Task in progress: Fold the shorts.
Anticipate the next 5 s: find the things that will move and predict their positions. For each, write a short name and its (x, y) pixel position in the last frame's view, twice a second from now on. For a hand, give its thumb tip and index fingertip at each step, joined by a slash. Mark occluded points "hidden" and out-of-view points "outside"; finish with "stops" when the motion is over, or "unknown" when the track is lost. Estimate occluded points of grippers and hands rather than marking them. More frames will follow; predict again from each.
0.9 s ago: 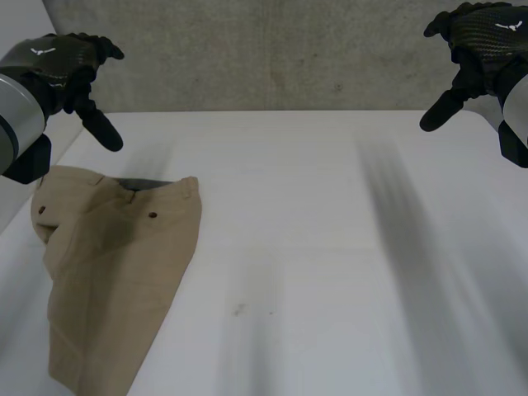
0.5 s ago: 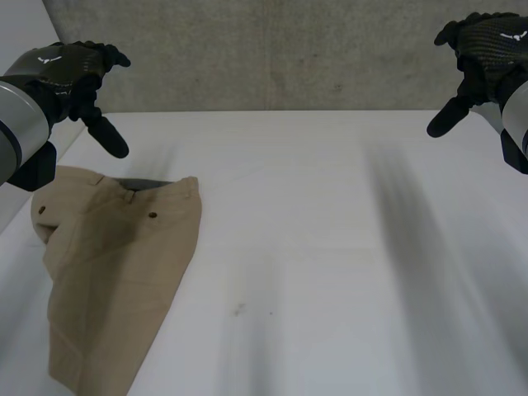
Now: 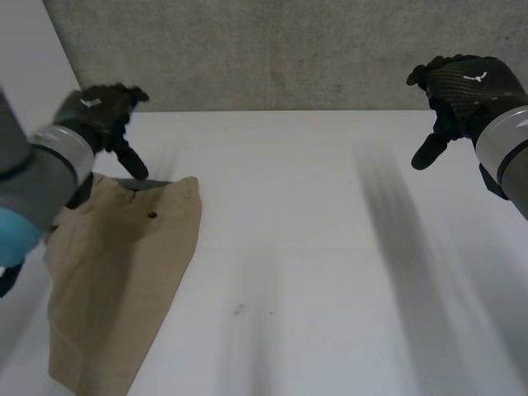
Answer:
khaki shorts: (115, 270) (92, 255) (211, 261) (258, 264) (258, 264) (266, 199) (257, 144) (264, 219) (261, 225) stops
left black-gloved robot hand: (144, 177)/(148, 99) (92, 206)/(101, 189) (238, 260)/(274, 204) (270, 263)/(311, 198) (227, 231)/(257, 177) (196, 131)/(212, 99) (191, 124)/(202, 104) (203, 261)/(219, 235) (153, 273)/(174, 219) (164, 310)/(186, 266) (167, 283)/(177, 266)
right black-gloved robot hand: (416, 167)/(408, 83) (419, 174)/(406, 93) (440, 150)/(431, 63) (411, 163)/(400, 84) (348, 200)/(331, 138) (343, 125)/(329, 89) (352, 117)/(336, 94) (347, 262)/(331, 245) (356, 266)/(342, 247) (358, 262)/(352, 246) (358, 262)/(352, 246)

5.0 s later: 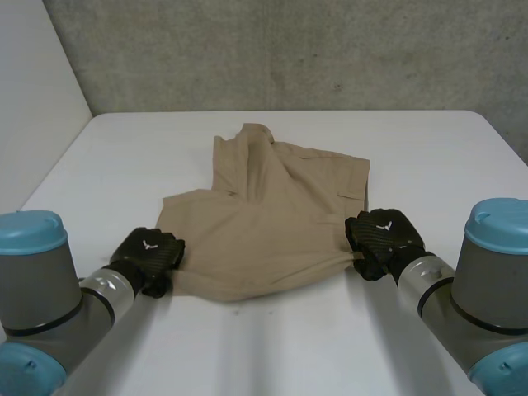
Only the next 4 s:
khaki shorts: (261, 224) (271, 223) (273, 268) (269, 268) (264, 261) (261, 257) stops
left black-gloved robot hand: (167, 283)/(177, 266) (155, 267)/(163, 248) (164, 323)/(199, 256) (202, 202)/(231, 149) (185, 215)/(207, 174) (178, 214)/(195, 182) (176, 207)/(185, 186) (164, 216)/(171, 200) (157, 221)/(163, 207)
right black-gloved robot hand: (358, 262)/(352, 246) (368, 267)/(354, 252) (386, 306)/(371, 293) (383, 303)/(366, 289) (381, 303)/(365, 288) (380, 303)/(364, 288) stops

